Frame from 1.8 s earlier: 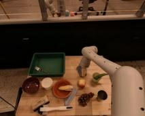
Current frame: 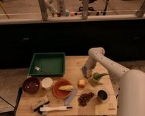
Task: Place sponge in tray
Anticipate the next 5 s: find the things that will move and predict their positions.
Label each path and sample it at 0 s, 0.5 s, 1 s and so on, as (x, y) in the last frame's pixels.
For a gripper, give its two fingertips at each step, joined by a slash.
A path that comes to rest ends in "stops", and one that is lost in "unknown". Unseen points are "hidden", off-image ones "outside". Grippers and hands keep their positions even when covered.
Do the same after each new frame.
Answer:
blue sponge: (85, 72) (86, 72) (85, 71) (82, 70) (80, 68) (77, 67) (74, 66) (72, 65) (70, 65) (69, 64) (68, 64)
robot's right gripper: (87, 74)/(86, 73) (88, 74)/(87, 73) (87, 73)/(87, 72) (84, 71)/(84, 70) (83, 70)/(82, 69) (80, 68)/(79, 67) (75, 67)/(74, 66) (70, 65)/(70, 64) (67, 64)/(66, 63) (64, 63)/(63, 63) (62, 63)/(62, 62)

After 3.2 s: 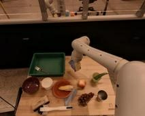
blue sponge: (73, 65) (71, 65) (70, 65) (69, 64) (67, 64) (66, 64) (64, 63) (63, 63) (61, 63) (60, 62) (59, 62)
robot's right gripper: (74, 66)/(73, 65) (70, 65)/(69, 64) (65, 63)/(64, 63) (63, 63)/(63, 63) (62, 63)/(61, 62) (61, 63)/(60, 62) (60, 63)/(60, 62) (60, 63)/(59, 62) (60, 63)/(59, 62) stops

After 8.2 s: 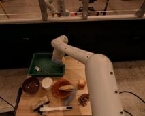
blue sponge: (58, 62) (58, 62) (58, 62) (56, 62) (53, 63) (51, 65) (50, 65) (50, 65) (51, 66) stops
robot's right gripper: (59, 63)/(56, 62) (58, 63)/(56, 62) (58, 62)/(57, 62) (56, 63)/(55, 63) (53, 64)/(52, 64) (51, 66)/(48, 65) (55, 67)/(44, 65) (56, 67)/(43, 64) stops

